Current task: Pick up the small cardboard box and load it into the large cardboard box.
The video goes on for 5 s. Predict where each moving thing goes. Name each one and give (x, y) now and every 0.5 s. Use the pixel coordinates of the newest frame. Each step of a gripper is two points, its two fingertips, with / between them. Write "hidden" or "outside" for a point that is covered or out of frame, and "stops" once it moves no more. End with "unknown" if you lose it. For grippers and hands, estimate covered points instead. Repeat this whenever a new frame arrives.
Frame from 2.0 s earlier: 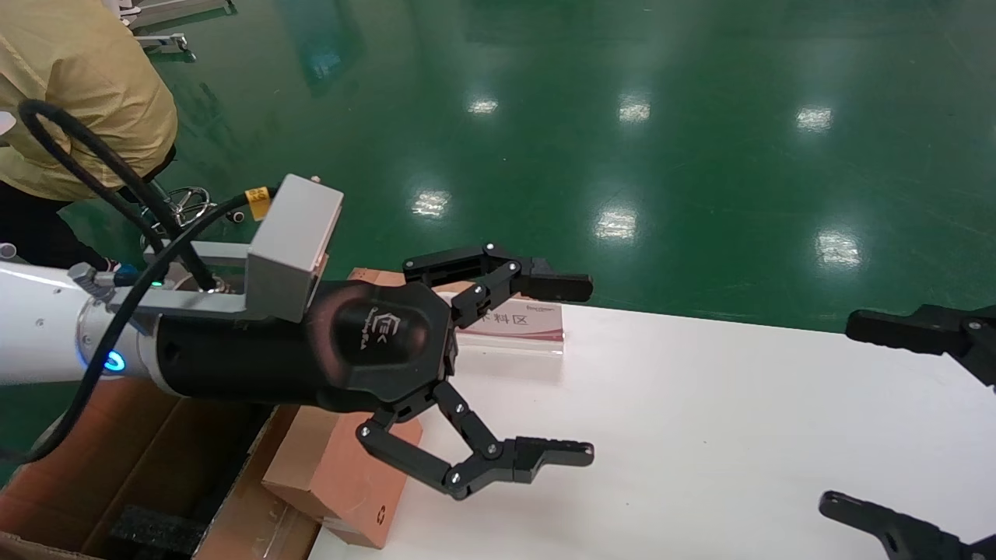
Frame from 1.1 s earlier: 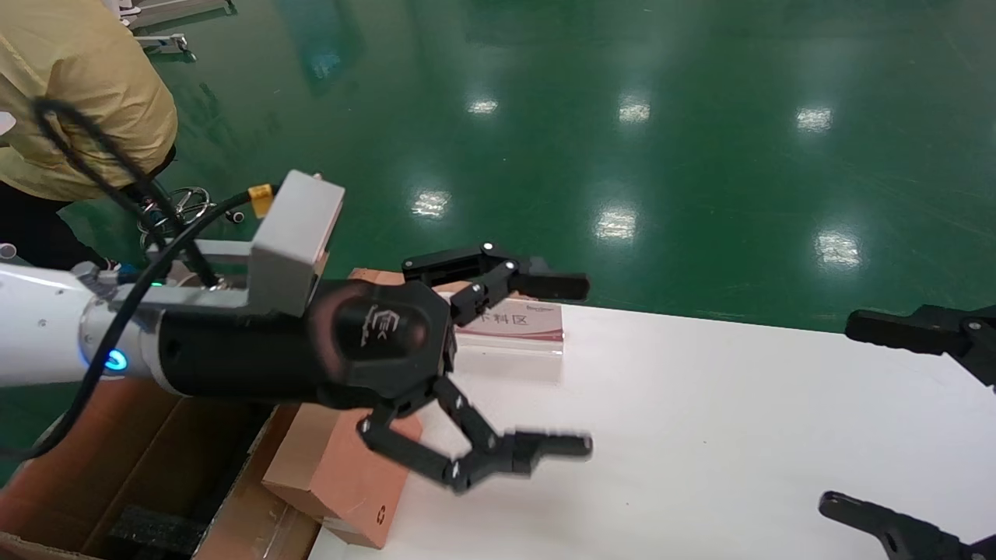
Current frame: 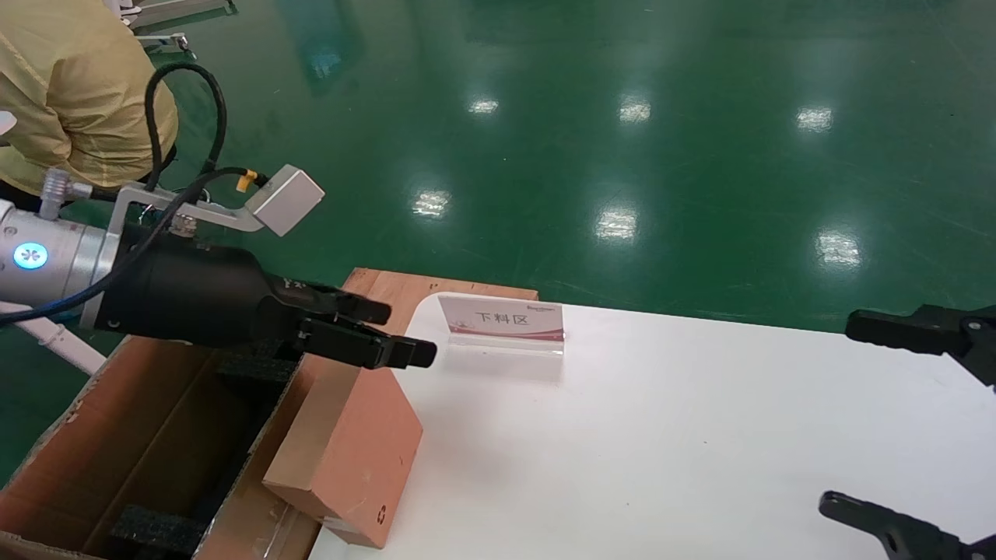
robot's left gripper: (438, 364)/(408, 320) (413, 377)/(375, 341) (383, 421)/(339, 385) (336, 460)/(287, 421) (335, 454)/(288, 417) (358, 430)/(315, 392) (361, 425)/(317, 387) (362, 410)/(319, 378) (378, 396)/(335, 366) (385, 412)/(342, 381) (384, 416)/(342, 386)

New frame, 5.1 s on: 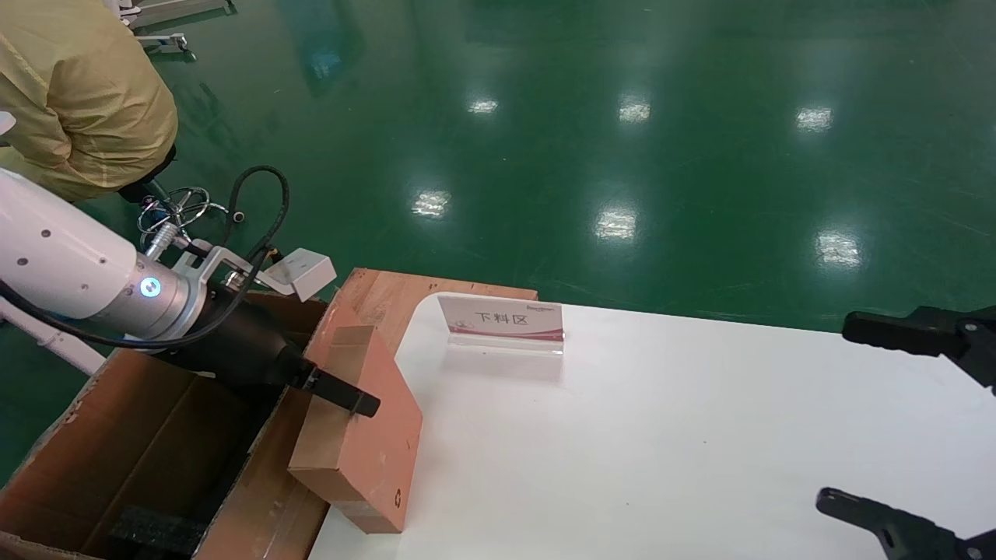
small cardboard box: (356, 432) (352, 432) (348, 432) (337, 410) (271, 266) (178, 233) (115, 332) (106, 379) (100, 418) (85, 439) (82, 438)
robot's left gripper: (384, 416)/(343, 386) (383, 412)/(349, 388) (377, 406)/(361, 394) (366, 360)/(354, 351) (297, 227)/(285, 214) (212, 212)/(199, 201) (144, 291)/(130, 282) (129, 343)/(116, 336) (125, 380)/(112, 374) (106, 399)/(94, 393) (101, 391)/(89, 385)
robot's right gripper: (950, 526)/(963, 359) (932, 500)/(945, 369) (914, 456)/(921, 395) (911, 431)/(913, 416) (911, 427)/(912, 419) (911, 427)/(912, 419) (911, 436)/(914, 411) (918, 469)/(927, 386) (939, 510)/(952, 365) (952, 528)/(965, 358) (952, 529)/(966, 357)

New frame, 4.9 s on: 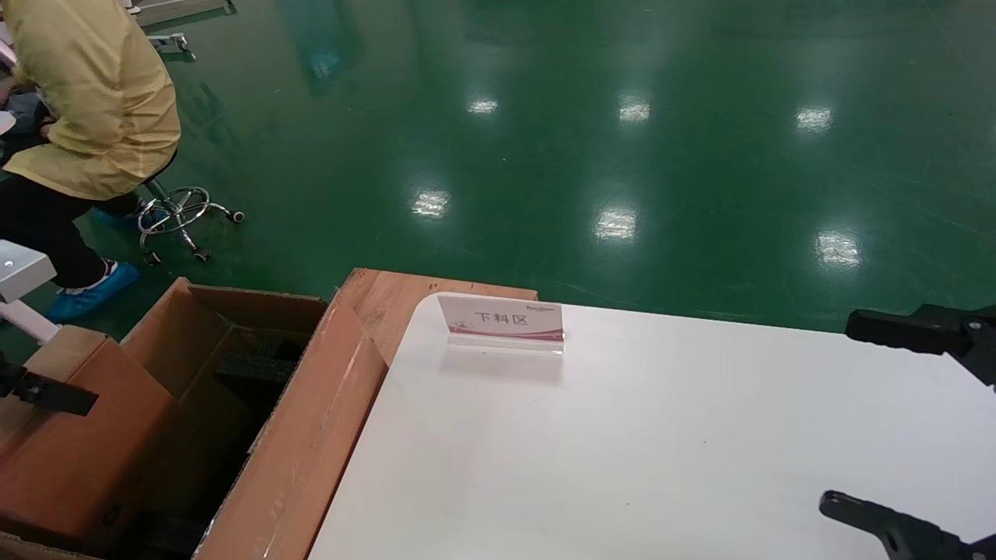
small cardboard box: (81, 440) (86, 427) (91, 414) (96, 404) (100, 408) (106, 414) (112, 401) (113, 406) (112, 423) (115, 430) (195, 459)
large open cardboard box: (187, 448) (185, 448) (183, 448) (182, 448) (179, 448) (175, 448) (171, 447) (168, 446) (165, 446) (180, 448) (186, 448)
robot's left gripper: (101, 394)/(89, 387) (101, 377)/(88, 370) (102, 365)/(90, 358) (115, 362)/(104, 355) (123, 369)/(112, 362) (129, 377)/(119, 370) (135, 357)/(124, 350) (137, 368)/(127, 361) (135, 386)/(125, 380) (138, 388)/(121, 378) (160, 374)/(128, 352)

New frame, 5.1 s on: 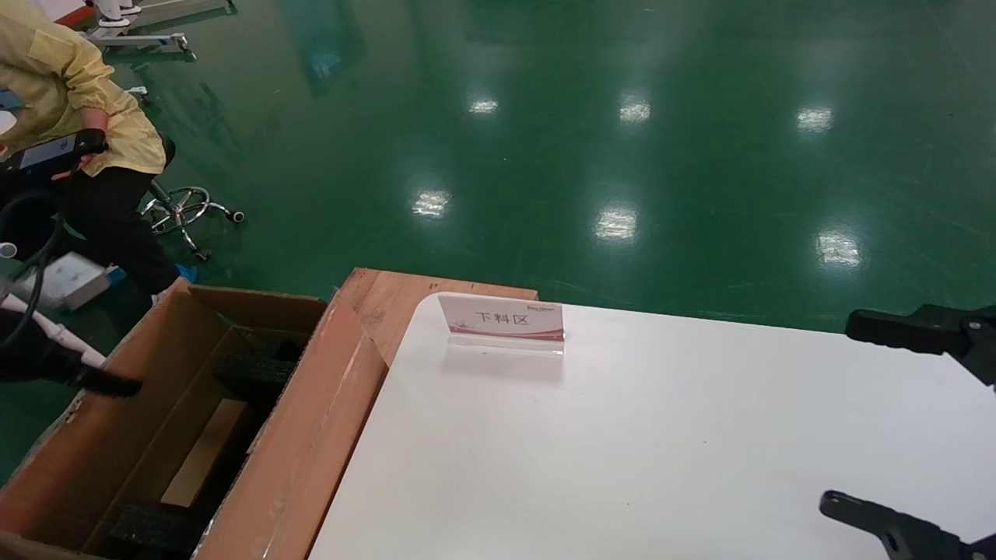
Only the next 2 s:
robot's left gripper: (173, 360)/(139, 335) (249, 277)/(211, 234) (333, 282)/(303, 231) (444, 324)/(426, 263) (530, 374)/(520, 294)

